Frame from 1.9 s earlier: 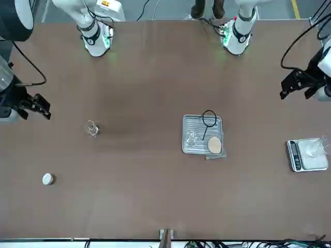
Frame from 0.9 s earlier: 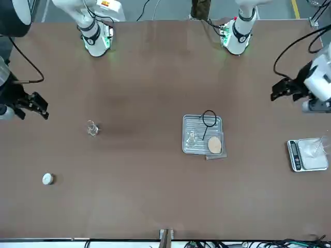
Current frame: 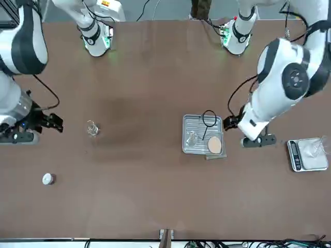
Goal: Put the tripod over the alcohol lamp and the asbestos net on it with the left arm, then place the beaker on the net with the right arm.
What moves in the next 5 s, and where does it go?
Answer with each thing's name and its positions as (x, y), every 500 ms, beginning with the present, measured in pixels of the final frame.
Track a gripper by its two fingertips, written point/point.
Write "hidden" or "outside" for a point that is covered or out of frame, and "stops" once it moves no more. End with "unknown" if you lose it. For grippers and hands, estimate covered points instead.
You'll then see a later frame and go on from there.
left gripper: (63, 127)/(62, 132) (63, 123)/(64, 129) (51, 123)/(35, 141) (55, 132)/(43, 150) (60, 137)/(51, 157) (67, 131)/(59, 151) (75, 125)/(68, 146) (77, 122)/(71, 142) (79, 120)/(73, 139) (81, 119)/(75, 138) (83, 119)/(78, 137)
right gripper: (224, 124)/(226, 130) (191, 131)/(194, 136) (185, 134)/(193, 137) (186, 135)/(195, 138) (187, 136)/(195, 139) stops

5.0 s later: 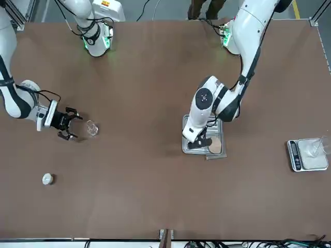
glass alcohol lamp: hidden (185, 137) (164, 125) (162, 124) (160, 123) stops
left gripper: (83, 119)/(78, 137) (84, 119)/(79, 137) (85, 120)/(80, 138) (85, 122)/(80, 140) (86, 124)/(80, 142) (86, 125)/(81, 143) (87, 123)/(82, 142) (89, 122)/(84, 140) (90, 120)/(85, 138) (92, 119)/(87, 137) (93, 119)/(89, 136)
right gripper: (189, 136)/(194, 138) (182, 135)/(187, 137) (161, 122)/(166, 124) (159, 121)/(164, 123) (157, 121)/(162, 123) (155, 120)/(161, 123) (153, 120)/(162, 123) (174, 117)/(182, 120) (196, 114)/(202, 117) (209, 111)/(215, 115) (209, 113)/(215, 116)

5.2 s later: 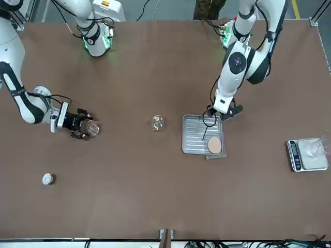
black metal tripod: (209, 122) (209, 122) (209, 122) (209, 121) (209, 120) (205, 120) (188, 126) (166, 117) (158, 115) (155, 117) (155, 119)
right gripper: (209, 114)/(215, 117) (210, 113)/(215, 115) (211, 113)/(214, 115) (211, 112)/(213, 114) (211, 111)/(213, 113) (207, 112)/(210, 113) (189, 116)/(192, 118) (167, 108)/(170, 110) (158, 106)/(161, 108) (155, 108)/(158, 110) (154, 110)/(157, 112)

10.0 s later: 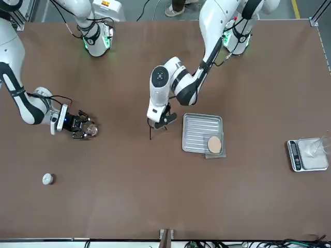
right gripper: (155, 115)/(157, 116) (154, 115)/(160, 117) (175, 126)/(180, 130) (196, 138)/(200, 142) (212, 145)/(214, 149) (225, 152)/(226, 155) (232, 155)/(232, 158) (228, 153)/(228, 157) (224, 151)/(224, 155) stops

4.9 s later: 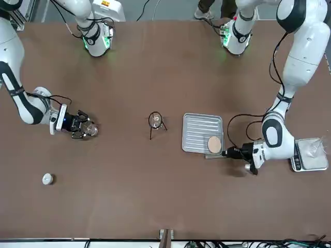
square asbestos net: (215, 145) (214, 146) (213, 148) (204, 147) (180, 136) (156, 125) (155, 119) stops
small glass beaker: (90, 129) (90, 129) (90, 129) (90, 129) (90, 129) (90, 129) (92, 130) (92, 130) (95, 131) stops
left gripper: (94, 122)/(90, 135) (94, 122)/(90, 135) (94, 123)/(90, 135) (94, 123)/(90, 136) (94, 123)/(90, 136) (94, 123)/(90, 136) (95, 124)/(92, 137) (96, 124)/(93, 137) (99, 124)/(96, 137) (101, 125)/(98, 138) (100, 126)/(98, 139)
right gripper: (222, 152)/(222, 155) (222, 154)/(222, 155) (222, 154)/(222, 156) (214, 152)/(214, 154) (189, 142)/(189, 144) (164, 131)/(164, 133) (162, 125)/(162, 127) (163, 125)/(163, 127) (163, 123)/(163, 126) (163, 122)/(163, 126) (167, 125)/(168, 129)

